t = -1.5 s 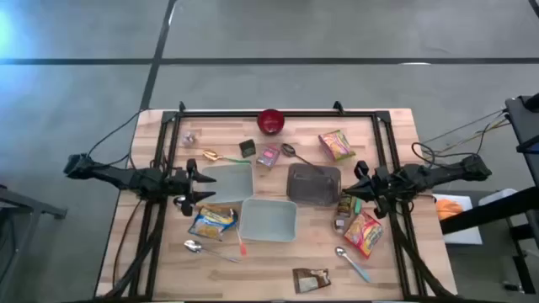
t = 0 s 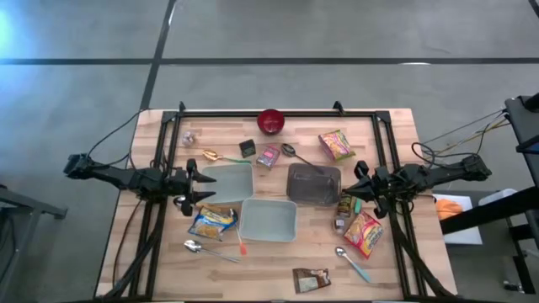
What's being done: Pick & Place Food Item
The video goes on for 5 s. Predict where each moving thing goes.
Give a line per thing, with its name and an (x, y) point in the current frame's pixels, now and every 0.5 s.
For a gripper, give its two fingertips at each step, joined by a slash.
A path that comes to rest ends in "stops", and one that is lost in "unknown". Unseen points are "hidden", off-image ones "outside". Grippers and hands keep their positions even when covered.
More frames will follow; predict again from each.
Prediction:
robot's left gripper: (217, 182)/(216, 194) (217, 182)/(216, 194) (217, 182)/(216, 194) (217, 182)/(216, 194) (217, 181)/(216, 193) (211, 154)/(214, 163) (224, 141)/(229, 147) (235, 131)/(241, 135) (242, 134)/(249, 144) (240, 138)/(251, 151) (243, 134)/(251, 151)
robot's right gripper: (345, 192)/(344, 192) (345, 192)/(344, 192) (345, 188)/(345, 188) (350, 179)/(350, 179) (346, 170)/(346, 170) stops

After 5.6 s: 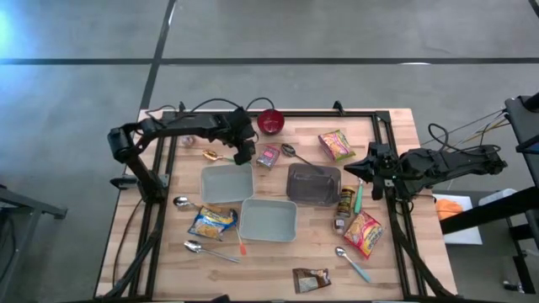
small dark green packet: (248, 148) (248, 148) (248, 147) (245, 146) (233, 146) (223, 165) (219, 176) (219, 179) (220, 177) stops
robot's left gripper: (243, 138)/(249, 154) (244, 140)/(249, 153) (245, 145)/(247, 150) (242, 142)/(244, 147) (228, 140)/(230, 145) (216, 161)/(217, 167) (217, 176)/(217, 182) (217, 176)/(218, 182) (216, 173)/(218, 179) stops

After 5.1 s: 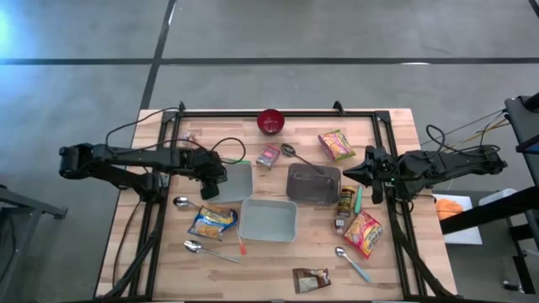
blue and yellow snack bag: (211, 223) (211, 223) (211, 223) (211, 223) (211, 223) (211, 223) (211, 224) (211, 224) (216, 223) (217, 226) (230, 218)
robot's left gripper: (214, 171)/(217, 182) (216, 163)/(222, 182) (208, 186)/(215, 200) (195, 201)/(208, 213) (185, 225)/(198, 234) (187, 228)/(198, 239) (189, 231)/(194, 237) (192, 235)/(192, 235) (202, 234)/(202, 234) (208, 232)/(208, 232) (214, 219)/(214, 219)

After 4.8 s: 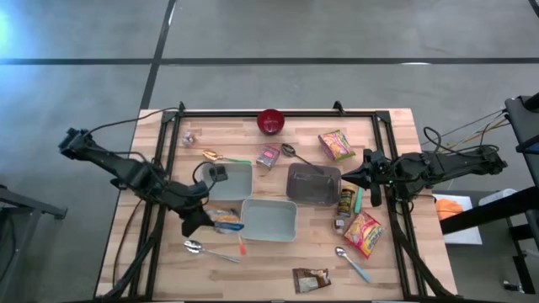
blue and yellow snack bag: (225, 221) (237, 214) (246, 210) (248, 212) (250, 217) (251, 218) (252, 219) (254, 219) stops
robot's left gripper: (214, 223)/(214, 223) (225, 213)/(225, 213) (241, 203)/(241, 203) (246, 202)/(246, 202) (250, 209)/(250, 209) (251, 212)/(251, 212) (249, 214)/(249, 214) (244, 218)/(244, 219) (245, 215)/(242, 223) (241, 210)/(238, 223) (241, 201)/(243, 214)

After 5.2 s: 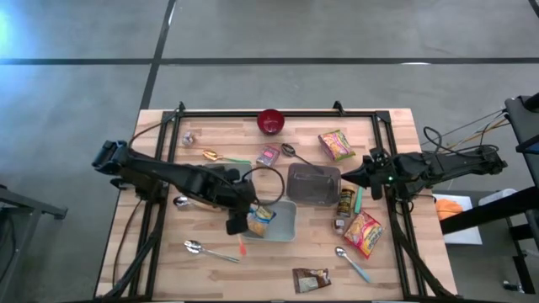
robot's left gripper: (247, 198)/(250, 211) (248, 184)/(251, 197) (242, 175)/(246, 186) (242, 172)/(246, 184) (241, 174)/(245, 185) stops
robot's right gripper: (341, 177)/(340, 177) (341, 166)/(341, 166) (340, 166)/(340, 166) (339, 163)/(339, 163) (342, 165)/(346, 168) (346, 172)/(352, 175) (355, 177)/(362, 179) (355, 183)/(363, 183) (357, 187)/(365, 187) (359, 189)/(360, 188) (359, 188)/(360, 188)

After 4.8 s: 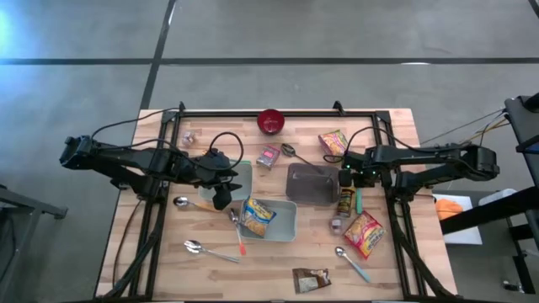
teal-handled utensil: (358, 194) (354, 194) (355, 194) (356, 193) (356, 193) (357, 193) (357, 193) (360, 194) (362, 193) (360, 186) (353, 172)
small clear jar: (336, 226) (331, 226) (325, 226) (323, 225) stops
robot's right gripper: (359, 189)/(360, 189) (357, 185)/(357, 185) (358, 183)/(358, 183) (349, 182)/(351, 182) (348, 182)/(359, 182) (355, 183)/(366, 183) (355, 184)/(367, 185) (361, 184)/(362, 184) (360, 182)/(360, 181) (358, 177)/(358, 177) (353, 162)/(353, 161)

